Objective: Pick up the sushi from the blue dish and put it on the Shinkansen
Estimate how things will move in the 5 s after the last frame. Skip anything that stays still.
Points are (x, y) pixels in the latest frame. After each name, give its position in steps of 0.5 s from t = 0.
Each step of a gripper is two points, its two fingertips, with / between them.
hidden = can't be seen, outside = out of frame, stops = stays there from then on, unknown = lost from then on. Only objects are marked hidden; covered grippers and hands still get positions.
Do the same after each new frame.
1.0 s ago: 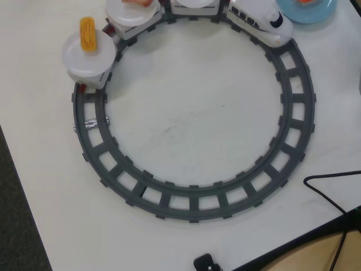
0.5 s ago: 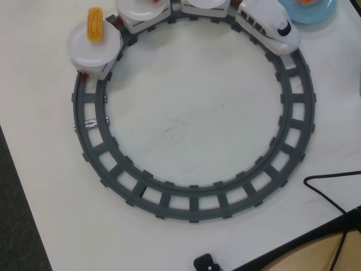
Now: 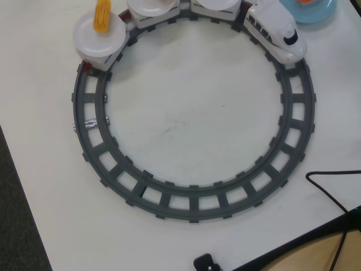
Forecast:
orange salmon sushi: (306, 1) (306, 1) (306, 1) (306, 1) (306, 1) (306, 1) hidden (302, 41) (302, 43) (303, 45) (303, 49)
white Shinkansen toy train with plate cars: (188, 19) (197, 20) (206, 21) (214, 22) (224, 25) (233, 29) (241, 34) (249, 39) (255, 45) (261, 52) (266, 60)
yellow egg sushi: (102, 15) (111, 8) (119, 4) (127, 1) (133, 0) hidden hidden hidden hidden hidden hidden
red and white octopus sushi: hidden hidden hidden hidden hidden hidden hidden (244, 0) (249, 1) (258, 3) (266, 6)
white robot gripper: outside outside outside (310, 7)/(305, 0) (309, 7)/(304, 0) (309, 7)/(305, 0) outside (306, 47)/(301, 35) (307, 48)/(302, 37) (307, 51)/(302, 39) (307, 55)/(302, 43)

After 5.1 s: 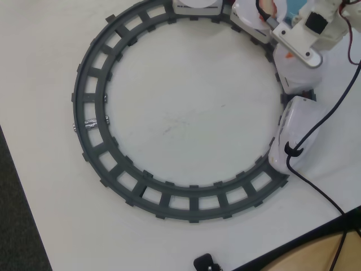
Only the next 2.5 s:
orange salmon sushi: (303, 50) hidden (305, 78) (304, 88) (304, 97) (303, 107)
white Shinkansen toy train with plate cars: (267, 62) (270, 69) (274, 78) (275, 85) (276, 93) (277, 100)
red and white octopus sushi: (267, 7) (274, 14) (282, 23) (288, 32) (293, 41) (299, 50)
white robot gripper: (307, 56)/(302, 44) (304, 73)/(297, 59) (310, 81)/(295, 54) outside outside outside

